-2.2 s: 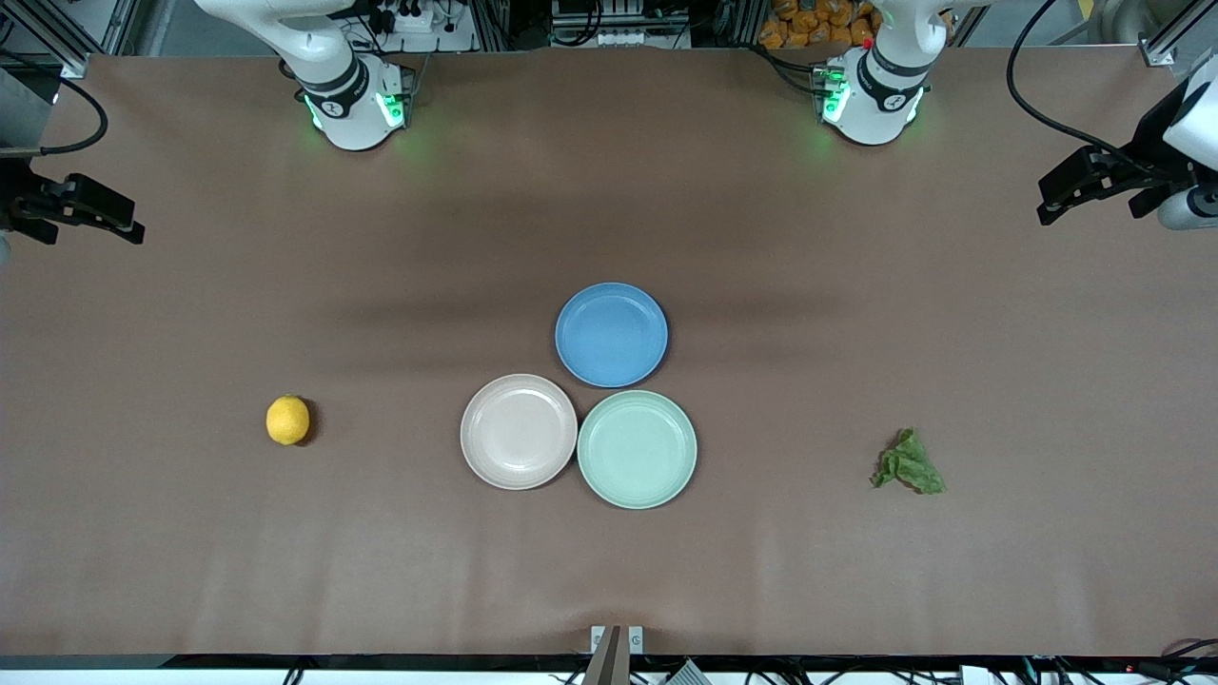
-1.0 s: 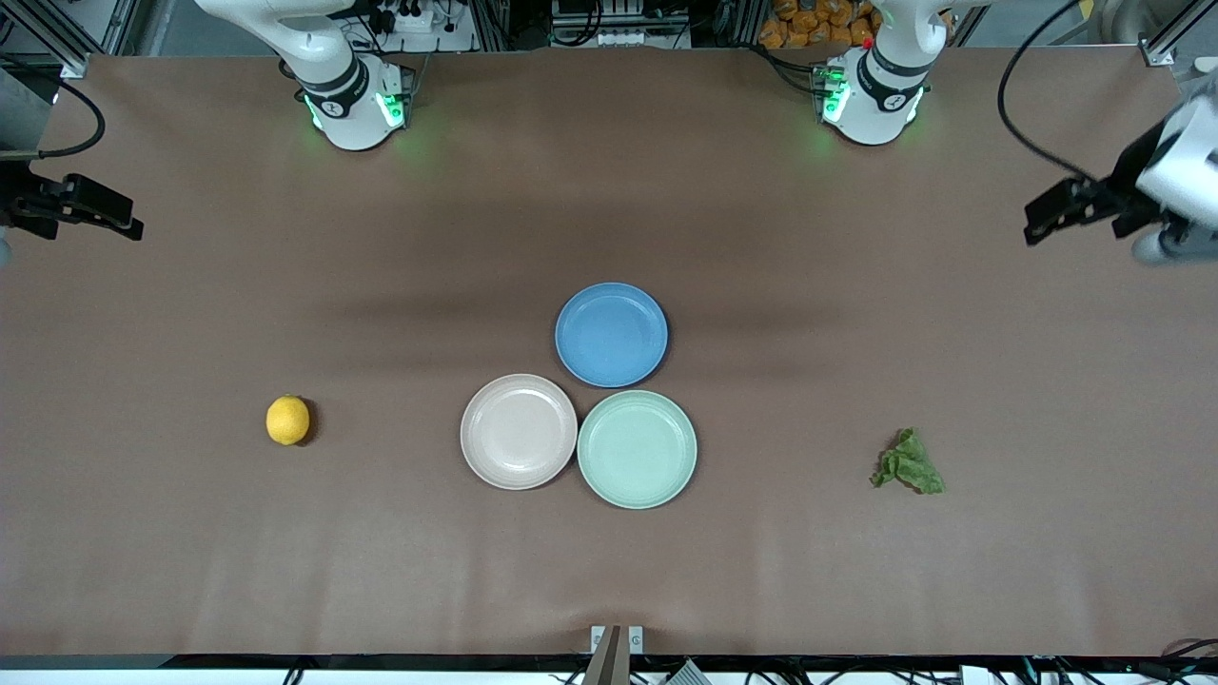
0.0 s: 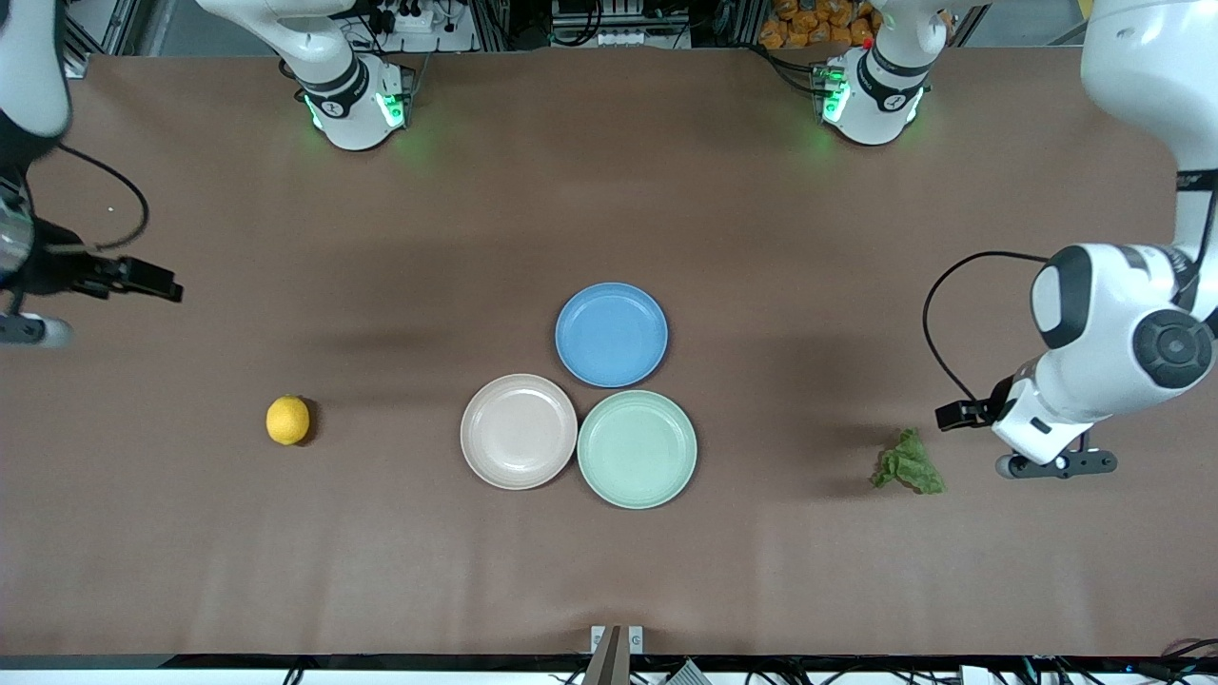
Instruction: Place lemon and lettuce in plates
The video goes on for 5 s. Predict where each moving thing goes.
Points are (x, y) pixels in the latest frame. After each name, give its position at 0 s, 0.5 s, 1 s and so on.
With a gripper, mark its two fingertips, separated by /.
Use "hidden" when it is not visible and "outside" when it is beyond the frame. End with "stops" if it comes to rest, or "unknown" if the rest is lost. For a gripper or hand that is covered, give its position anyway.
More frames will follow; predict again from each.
yellow lemon: (287, 421) (287, 421) (287, 421) (287, 421) (287, 421) (287, 421) (287, 421) (289, 423) (292, 427) (330, 429) (398, 426)
green lettuce leaf: (908, 464) (908, 464) (908, 464) (908, 464) (909, 466) (899, 468) (850, 468) (767, 450) (673, 427) (649, 421) (657, 428)
robot's left gripper: (946, 426)/(1005, 421) (904, 444)/(957, 439) (890, 454)/(942, 450) (885, 463)/(934, 459) (896, 465)/(918, 464) (905, 468)/(908, 467) (865, 478)/(868, 477) (751, 447)/(754, 446) (653, 416)/(656, 416) (651, 417)/(654, 416) (661, 426)/(666, 425)
robot's right gripper: (109, 290)/(176, 292) (156, 336)/(217, 339) (188, 370)/(245, 374) (231, 394)/(282, 399) (254, 414)/(303, 419) (263, 423)/(311, 428) (271, 425)/(318, 430) (281, 428)/(313, 431) (281, 432)/(313, 434) (326, 435)/(359, 440) (396, 429)/(429, 433)

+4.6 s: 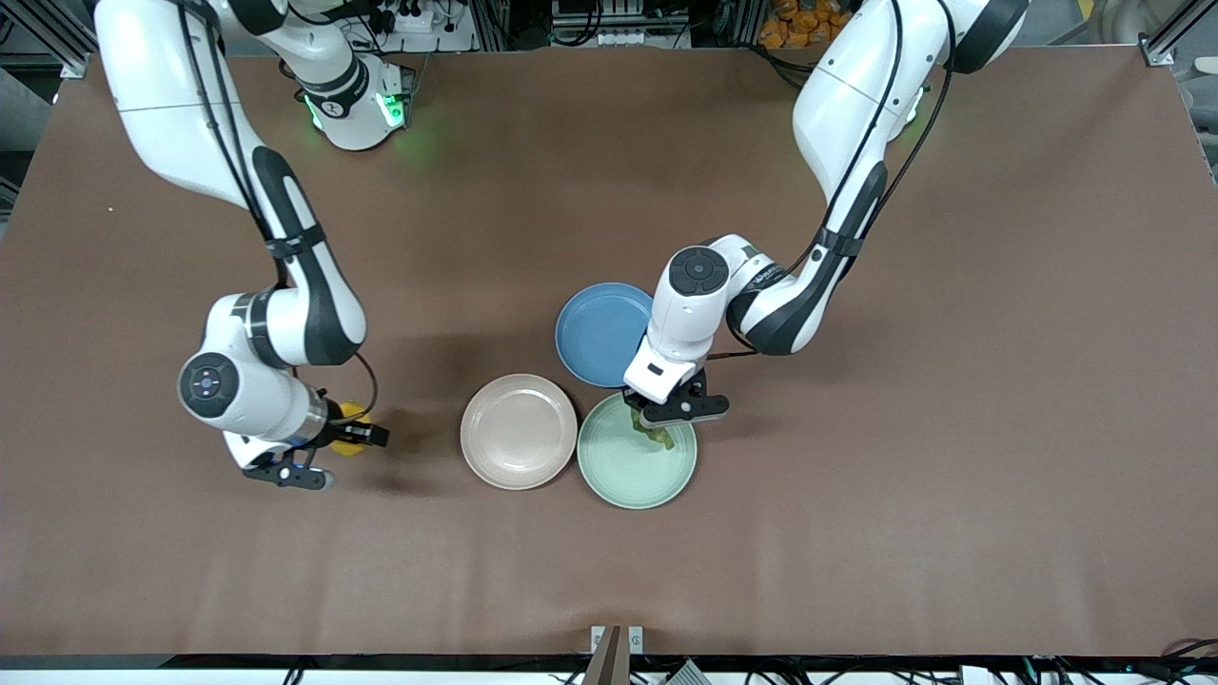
yellow lemon: (346, 430) (418, 424) (481, 422) (500, 432) stops
robot's left gripper: (651, 417)/(654, 416) (661, 429)/(670, 427) (645, 436)/(691, 428) (702, 473)/(760, 461) (803, 452)/(869, 438) (933, 385)/(1009, 374) (977, 305)/(1057, 300) (1017, 266)/(1098, 262) (1003, 252)/(1083, 247) (1014, 232)/(1093, 226) (1038, 235)/(1116, 225)
robot's right gripper: (340, 434)/(372, 440) (417, 426)/(449, 429) (473, 428)/(505, 428) (496, 440)/(528, 439) (486, 448)/(534, 446) (463, 441)/(513, 439) (389, 446)/(441, 440) (290, 436)/(348, 428) (187, 384)/(251, 382) (106, 322)/(177, 322) (49, 259)/(125, 259)

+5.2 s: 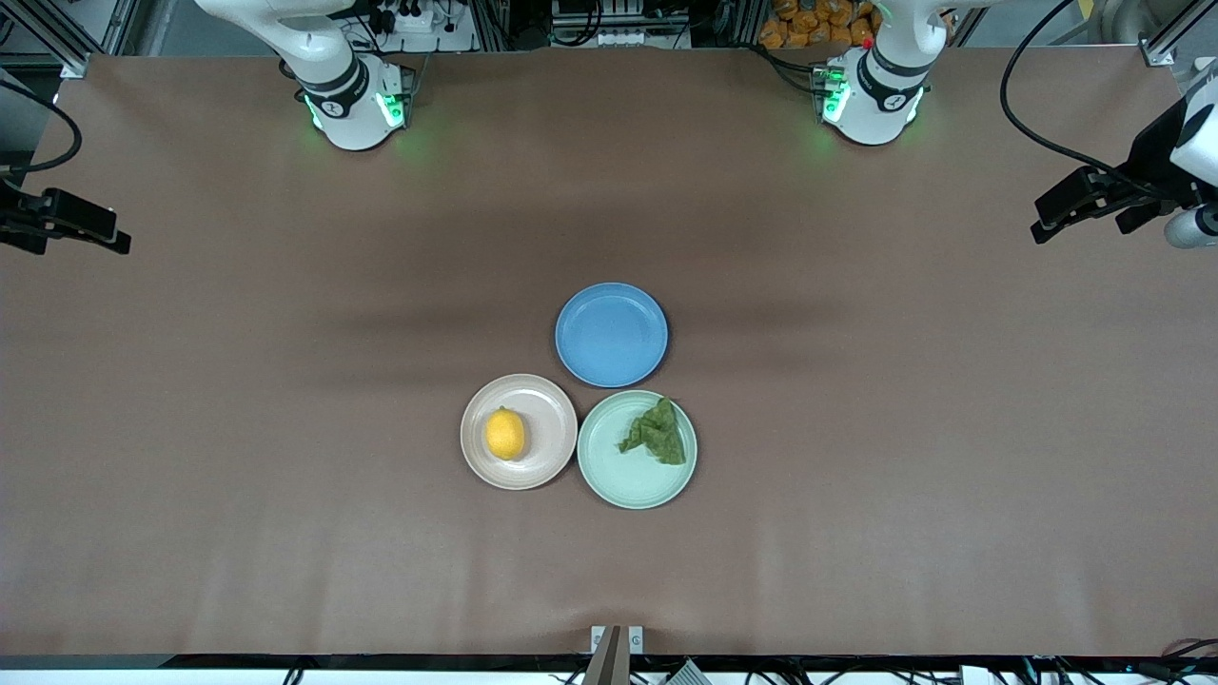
robot's left gripper: (1038, 237)/(1116, 227) (1046, 242)/(1127, 231) (1049, 242)/(1129, 231) (1052, 242)/(1133, 231) (1053, 242)/(1133, 231) (1054, 242)/(1134, 231) (1052, 243)/(1132, 232) (1051, 243)/(1132, 231) (1048, 242)/(1129, 232) (1046, 242)/(1127, 232) (1059, 240)/(1141, 229)

